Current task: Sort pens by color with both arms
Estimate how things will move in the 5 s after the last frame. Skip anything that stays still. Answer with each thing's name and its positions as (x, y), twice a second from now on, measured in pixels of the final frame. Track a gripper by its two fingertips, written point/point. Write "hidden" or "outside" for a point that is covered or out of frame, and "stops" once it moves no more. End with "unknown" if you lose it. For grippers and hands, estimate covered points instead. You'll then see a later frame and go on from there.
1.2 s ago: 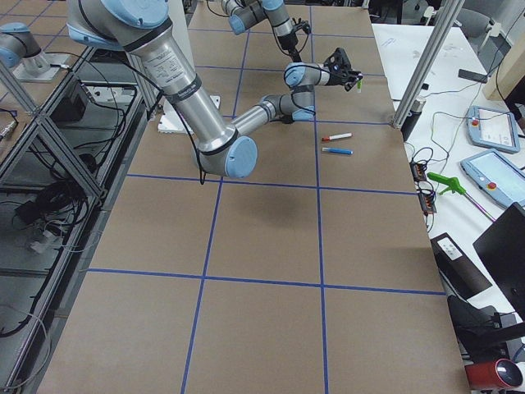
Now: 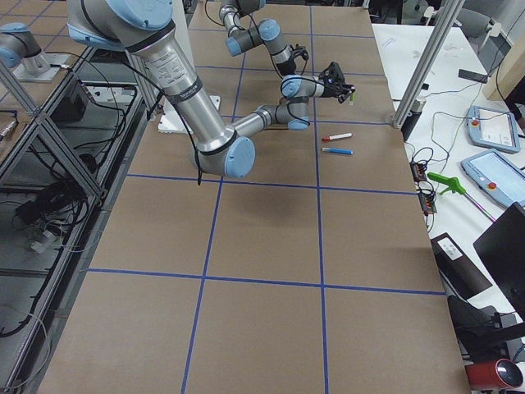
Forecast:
green marker: (351, 97) (336, 119) (329, 129) (328, 130) (328, 130) (328, 130) hidden hidden hidden hidden (328, 130)
yellow marker: hidden hidden hidden hidden hidden (289, 96) (304, 94) (320, 93) (334, 92) (334, 102) (336, 111)
robot's left gripper: (298, 92)/(301, 98) (300, 96)/(302, 101) (297, 99)/(299, 103) (297, 100)/(298, 103) (298, 99)/(299, 101) (295, 85)/(296, 87) (302, 69)/(303, 70) (328, 69)/(329, 70) (342, 80)/(343, 81) (346, 86)/(348, 88) (341, 92)/(342, 95)
robot's right gripper: (353, 88)/(354, 91) (350, 84)/(353, 91) (348, 80)/(355, 96) (360, 85)/(367, 102) (376, 114)/(381, 132) (363, 128)/(362, 145) (337, 137)/(337, 152) (328, 152)/(329, 170) (323, 180)/(326, 201) (315, 205)/(318, 229) (319, 213)/(321, 239)

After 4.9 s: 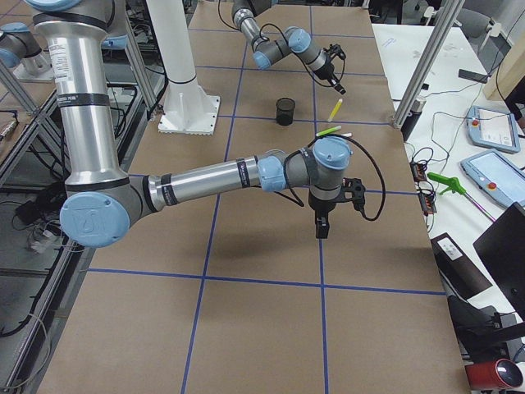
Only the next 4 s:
yellow marker: (335, 110) (339, 116) (344, 121) (347, 126) stops
robot's left gripper: (342, 92)/(343, 94) (336, 84)/(340, 94) (327, 59)/(329, 70) (315, 31)/(316, 41) (311, 12)/(310, 20) (312, 4)/(310, 13) (312, 4)/(310, 14) (318, 1)/(316, 10) outside/(313, 3)
robot's right gripper: (317, 211)/(319, 237) (326, 228)/(325, 256) (327, 242)/(323, 273) (325, 245)/(321, 276) (324, 247)/(320, 278) (324, 249)/(320, 280) (322, 245)/(317, 275) (317, 246)/(311, 276) (318, 246)/(312, 276)

